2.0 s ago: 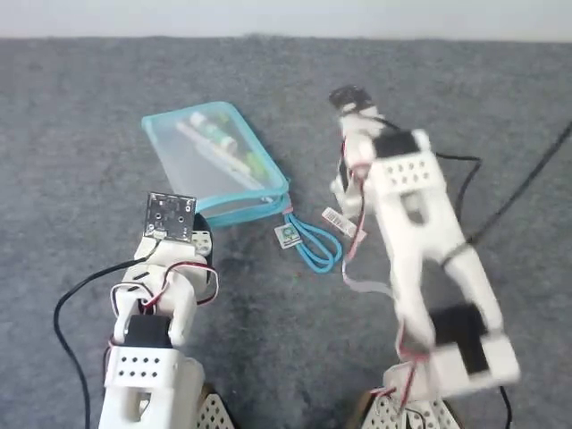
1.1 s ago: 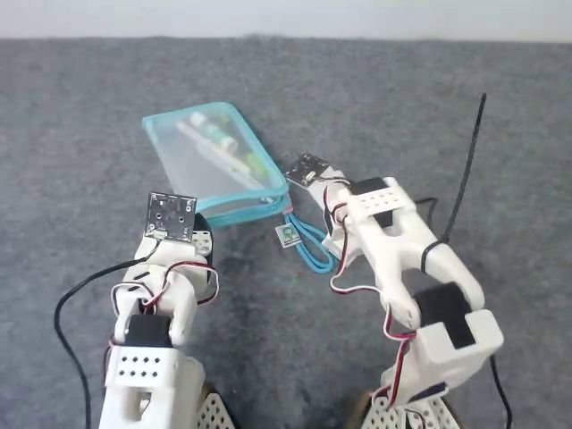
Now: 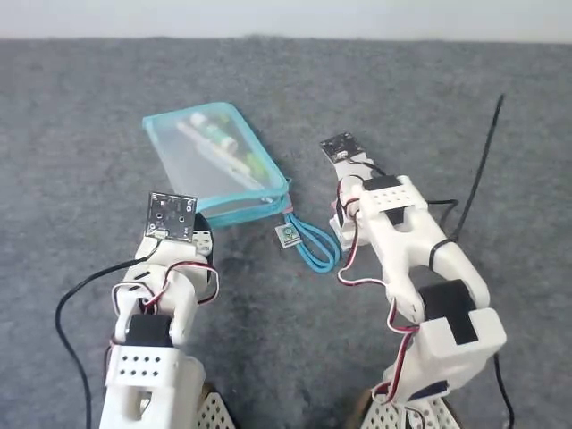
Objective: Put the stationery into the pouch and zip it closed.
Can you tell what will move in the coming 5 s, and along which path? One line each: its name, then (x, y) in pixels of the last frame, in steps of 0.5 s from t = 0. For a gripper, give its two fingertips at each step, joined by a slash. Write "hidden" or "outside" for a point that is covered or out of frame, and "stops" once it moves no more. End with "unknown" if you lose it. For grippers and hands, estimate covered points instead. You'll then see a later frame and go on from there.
blue mesh zipper pouch: (217, 163) (217, 163) (249, 173) (270, 181) (271, 181) (268, 180) (266, 179) (256, 176) (246, 173) (262, 179) (251, 178)
pink eraser: (351, 219) (359, 215) (301, 238) (299, 271) (303, 262) hidden hidden hidden hidden (265, 192) (255, 190)
left gripper: (192, 212)/(198, 214) (192, 212)/(198, 214) (228, 222)/(234, 224) (237, 229)/(243, 231) (237, 228)/(243, 231) (237, 228)/(243, 230) (237, 227)/(243, 230) (236, 227)/(243, 230) (235, 227)/(241, 229) (236, 227)/(242, 230) (206, 222)/(213, 224)
right gripper: (349, 228)/(360, 213) (357, 223)/(367, 208) (301, 248)/(313, 233) (299, 279)/(309, 265) (302, 271)/(313, 256) (293, 251)/(304, 237) (284, 231)/(295, 218) (271, 209)/(283, 197) (272, 192)/(289, 180) (313, 196)/(339, 184) (315, 242)/(339, 226)

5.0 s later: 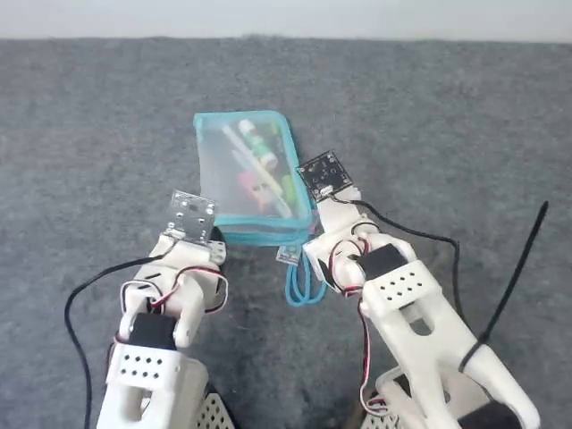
blue mesh zipper pouch: (251, 178) (241, 175) (231, 171) (230, 170) (247, 175) (268, 185) (273, 186) (273, 186) (273, 186) (272, 184) (281, 191)
pink eraser: (255, 190) (247, 189) (239, 186) (238, 183) (249, 184) (266, 186) (269, 186) (269, 186) (269, 186) (269, 184) (276, 188)
right gripper: (315, 242)/(339, 226) (296, 237)/(321, 223) (289, 228)/(308, 219) (310, 214)/(318, 211) (326, 216)/(334, 210) (311, 242)/(319, 228) (306, 270)/(325, 251) (299, 289)/(323, 269) (303, 290)/(318, 277) (309, 270)/(317, 263) (296, 254)/(303, 248)

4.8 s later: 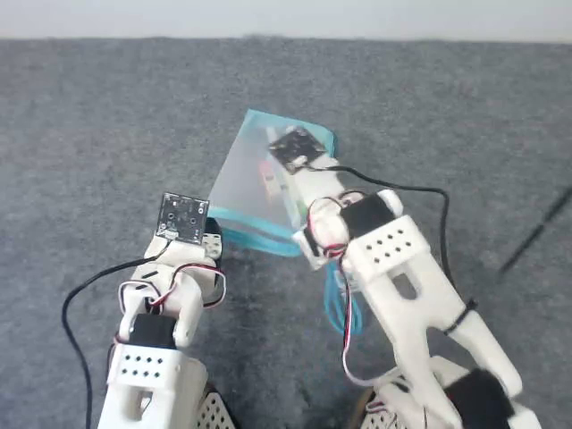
blue mesh zipper pouch: (271, 182) (297, 205) (305, 205) (313, 205) (314, 203) (305, 198) (292, 191) (266, 177) (266, 177) (275, 185) (291, 198)
pink eraser: (269, 181) (286, 200) (292, 200) (298, 200) (297, 197) (286, 191) (276, 185) hidden hidden hidden (271, 187)
left gripper: (206, 215)/(213, 218) (204, 218)/(210, 221) (216, 223)/(222, 225) (228, 227)/(234, 230) (232, 229)/(238, 232) (225, 227)/(231, 230) (216, 225)/(222, 228) (203, 223)/(209, 224) stops
right gripper: (312, 244)/(319, 239) (272, 270)/(278, 263) (278, 274)/(283, 266) (283, 277)/(289, 270) (285, 280)/(290, 272) (279, 279)/(284, 271) (273, 272)/(279, 264) (263, 245)/(270, 239) (252, 249)/(259, 242) (253, 261)/(259, 254) (245, 295)/(249, 286)

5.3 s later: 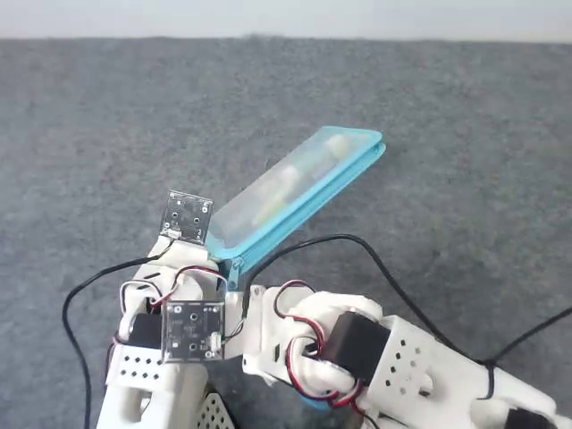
blue mesh zipper pouch: (291, 197) (276, 185) (260, 173) (260, 170) (264, 170) (268, 176) (272, 182) (275, 183) (292, 172) (302, 184) (299, 192)
pink eraser: (272, 184) (256, 177) (241, 170) (241, 168) (244, 168) (247, 171) (248, 174) (244, 175) hidden hidden (297, 171)
left gripper: (206, 227)/(212, 229) (201, 225)/(207, 227) (197, 223)/(203, 225) (201, 223)/(207, 225) (206, 223)/(212, 225) (206, 223)/(212, 225) (204, 223)/(214, 225) (198, 218)/(225, 222) (212, 224)/(245, 229) (243, 230)/(282, 253) (250, 232)/(288, 259)
right gripper: (240, 307)/(242, 298) (256, 289)/(272, 265) (271, 271)/(302, 232) (274, 244)/(296, 198) (273, 219)/(285, 172) (273, 212)/(283, 184) (277, 207)/(285, 195) (294, 212)/(301, 204) (315, 199)/(322, 193) (313, 214)/(320, 208) (304, 223)/(311, 217)

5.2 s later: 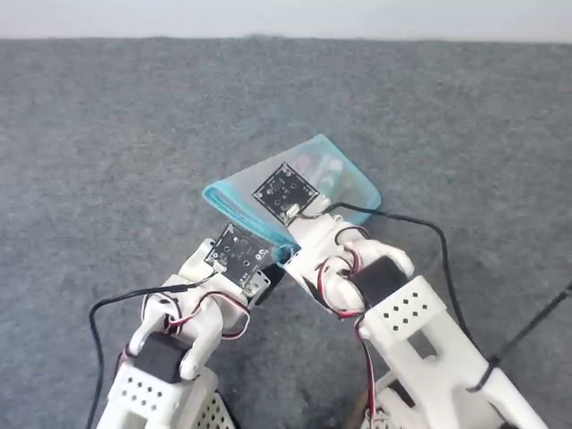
blue mesh zipper pouch: (296, 194) (295, 193) (284, 188) (278, 185) (281, 186) (282, 187) (283, 186) (288, 190) (290, 191) (287, 191) (282, 196)
pink eraser: (297, 171) (296, 170) (297, 161) (299, 154) (304, 154) (311, 154) (312, 154) (312, 155) (313, 155) (315, 156) (315, 162)
left gripper: (250, 232)/(288, 260) (251, 236)/(265, 247) (224, 227)/(231, 231) (210, 219)/(220, 226) (220, 218)/(232, 229) (232, 222)/(245, 233) (228, 222)/(240, 232) (225, 224)/(235, 232) (223, 224)/(232, 230) (221, 221)/(231, 228) (221, 218)/(232, 227)
right gripper: (300, 225)/(307, 219) (298, 226)/(305, 220) (302, 232)/(315, 220) (293, 240)/(316, 219) (281, 244)/(314, 216) (271, 236)/(305, 199) (263, 225)/(292, 188) (273, 233)/(293, 209) (284, 237)/(297, 223) (281, 243)/(294, 223) (264, 253)/(275, 225)

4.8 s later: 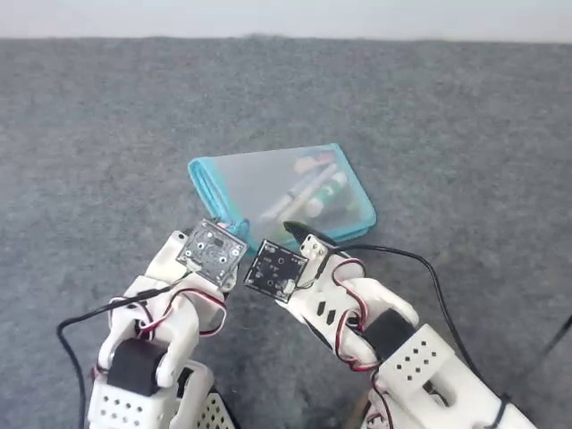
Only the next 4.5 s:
blue mesh zipper pouch: (282, 196) (282, 197) (284, 198) (285, 197) (280, 194) (278, 192) (278, 191) (278, 191) (274, 183) (285, 178)
pink eraser: (315, 162) (315, 162) (315, 163) (316, 162) (316, 159) (316, 158) (316, 158) (316, 158) (316, 156) (319, 145)
left gripper: (221, 218)/(232, 227) (221, 219)/(232, 228) (221, 220)/(232, 229) (214, 222)/(224, 229) (204, 221)/(213, 227) (206, 220)/(216, 227) (209, 219)/(219, 226) stops
right gripper: (269, 252)/(283, 223) (256, 253)/(264, 229) (256, 252)/(261, 234) (268, 250)/(274, 239) (280, 250)/(289, 242) (274, 248)/(282, 235) (263, 246)/(270, 230) (256, 246)/(265, 231) (245, 225)/(249, 214) (271, 214)/(277, 207)

